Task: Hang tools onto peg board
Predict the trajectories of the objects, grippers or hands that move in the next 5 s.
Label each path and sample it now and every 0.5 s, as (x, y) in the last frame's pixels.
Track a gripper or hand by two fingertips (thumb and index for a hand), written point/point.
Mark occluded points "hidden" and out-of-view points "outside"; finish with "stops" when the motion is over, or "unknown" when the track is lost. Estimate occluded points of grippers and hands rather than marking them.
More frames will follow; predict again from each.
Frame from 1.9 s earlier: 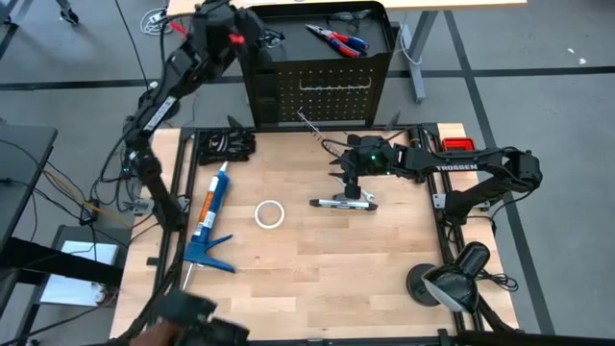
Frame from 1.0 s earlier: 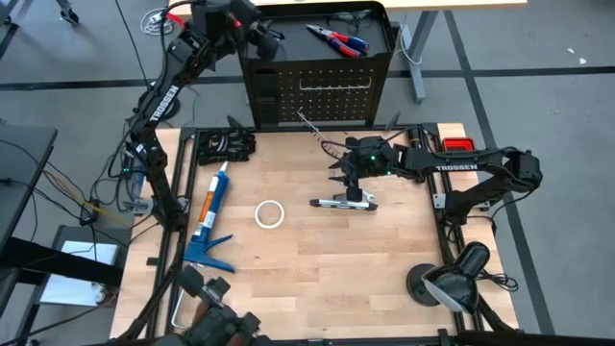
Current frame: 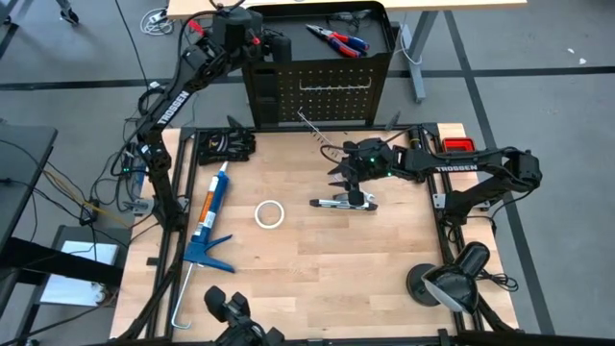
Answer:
black-framed safety glasses: (270, 38) (270, 38) hidden hidden hidden (264, 23) (265, 21) (265, 19) (266, 19) (270, 19) (271, 18)
hand on the left: outside outside outside outside (235, 327)/(217, 318) outside outside outside (234, 331)/(196, 312) (237, 334)/(203, 319) (237, 340)/(206, 322)
robot's left gripper: (272, 37)/(286, 40) (279, 28)/(295, 34) (263, 7)/(279, 14) (276, 13)/(291, 19) (259, 14)/(274, 22) (232, 14)/(248, 22) (248, 28)/(263, 34) (244, 25)/(264, 31) (246, 28)/(267, 35) (248, 30)/(259, 33) (255, 29)/(257, 29)

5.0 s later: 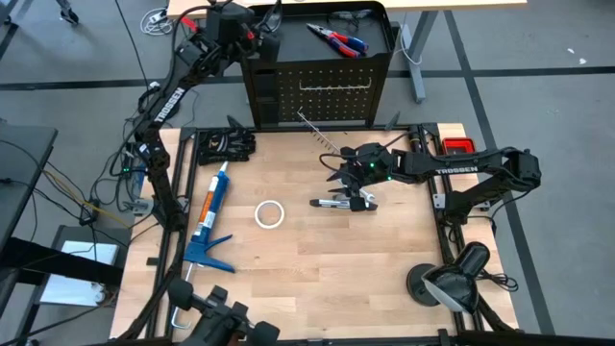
black-framed safety glasses: (271, 18) (286, 35) (290, 113) (286, 151) hidden hidden hidden hidden (266, 184) stops
robot's left gripper: (255, 29)/(257, 29) (268, 34)/(269, 35) (270, 112)/(270, 113) (272, 168)/(272, 169) (277, 189)/(277, 191) (282, 177)/(284, 190) (314, 180)/(316, 191) (308, 163)/(311, 173) (298, 143)/(303, 153) (295, 133)/(299, 143) (297, 136)/(301, 146)
robot's right gripper: (328, 192)/(327, 181) (329, 192)/(328, 181) (339, 189)/(337, 180) (345, 193)/(343, 184) (343, 193)/(342, 183) (342, 192)/(341, 182) (337, 181)/(337, 171) (334, 150)/(335, 140) (343, 70)/(348, 59) (346, 20)/(352, 10) (351, 24)/(356, 14)

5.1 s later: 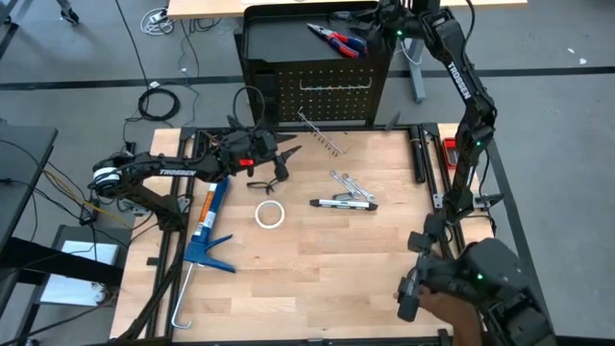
red and blue pliers: (340, 40) (339, 40) (338, 40) (336, 39) (330, 44) (322, 52) stops
hand on the right: (396, 295)/(413, 252) (384, 297)/(399, 255) (376, 293)/(391, 255) (377, 292)/(392, 255) (372, 312)/(381, 269) (376, 320)/(381, 272) (385, 309)/(394, 264) (391, 305)/(399, 263) (391, 310)/(398, 266) (387, 309)/(394, 269) (383, 308)/(390, 271)
robot's right gripper: (350, 27)/(355, 17) (342, 33)/(346, 21) (334, 40)/(339, 29) (336, 38)/(342, 29) (330, 46)/(333, 38) (326, 40)/(326, 32) (339, 34)/(342, 25) (343, 44)/(345, 36) (343, 46)/(344, 38) (342, 50)/(345, 43) (341, 48)/(342, 46)

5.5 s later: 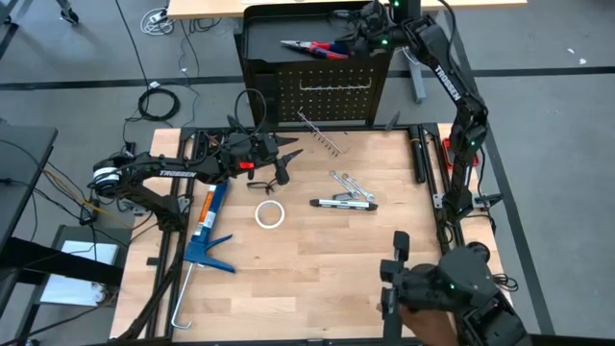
hand on the right: (379, 307)/(386, 274) (369, 289)/(383, 264) (370, 273)/(395, 248) (373, 265)/(408, 241) (377, 264)/(414, 236) (379, 274)/(410, 238) (384, 284)/(407, 244) (388, 291)/(402, 250) (386, 292)/(393, 246) (383, 293)/(384, 243) (371, 283)/(375, 240)
robot's right gripper: (335, 43)/(335, 41) (331, 24)/(331, 23) (338, 6)/(341, 3) (343, 3)/(344, 1) outside outside (347, 3)/outside (349, 26)/(352, 20) (350, 31)/(352, 23) (341, 25)/(343, 17) (334, 28)/(337, 21)

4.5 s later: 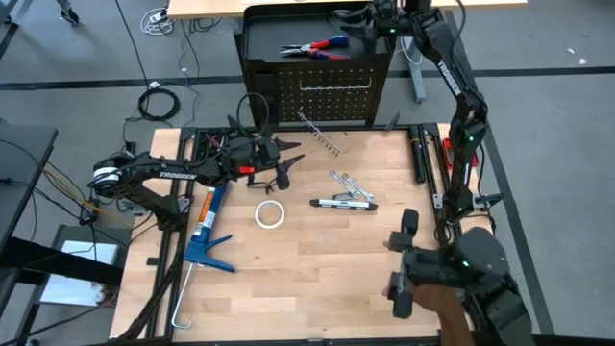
hand on the right: (383, 293)/(384, 243) (371, 283)/(375, 240) (368, 289)/(370, 245) (369, 283)/(374, 238) (372, 262)/(387, 219) (372, 249)/(394, 208) (371, 241)/(398, 203) (370, 232)/(402, 197) (380, 219)/(408, 188) (392, 225)/(417, 197) (412, 253)/(425, 221)
robot's left gripper: (301, 145)/(304, 155) (301, 144)/(305, 155) (301, 144)/(305, 155) (301, 144)/(305, 155) (301, 145)/(304, 155) (301, 145)/(304, 155) (301, 145)/(304, 155) (301, 142)/(305, 153) (301, 141)/(305, 152) (300, 140)/(304, 151) (298, 125)/(303, 135)
robot's right gripper: (341, 25)/(343, 17) (334, 28)/(337, 21) (332, 34)/(334, 26) (331, 24)/(332, 15) (339, 0)/outside outside outside outside outside outside outside

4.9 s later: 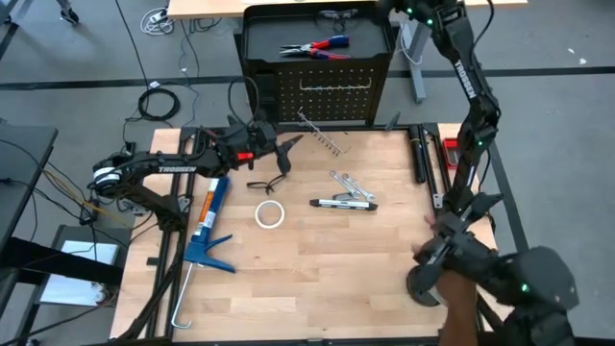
hand on the right: (413, 248)/(427, 217) (408, 275)/(421, 236) (384, 291)/(383, 242) (381, 277)/(381, 233) (369, 296)/(366, 246) (376, 294)/(374, 245) (377, 292)/(378, 250) (375, 290)/(378, 250) (374, 288)/(378, 250) (372, 286)/(378, 249) (371, 279)/(381, 246)
robot's left gripper: (298, 126)/(303, 135) (299, 128)/(304, 137) (301, 131)/(305, 141) (302, 134)/(306, 144) stops
robot's right gripper: outside (366, 0)/outside (341, 23)/(342, 13) (342, 19)/(343, 13) (331, 36)/(333, 29) (335, 36)/(336, 29) (336, 36)/(338, 31) (336, 36)/(339, 31) (330, 42)/(331, 36) (332, 41)/(334, 36) (335, 33)/(337, 30)

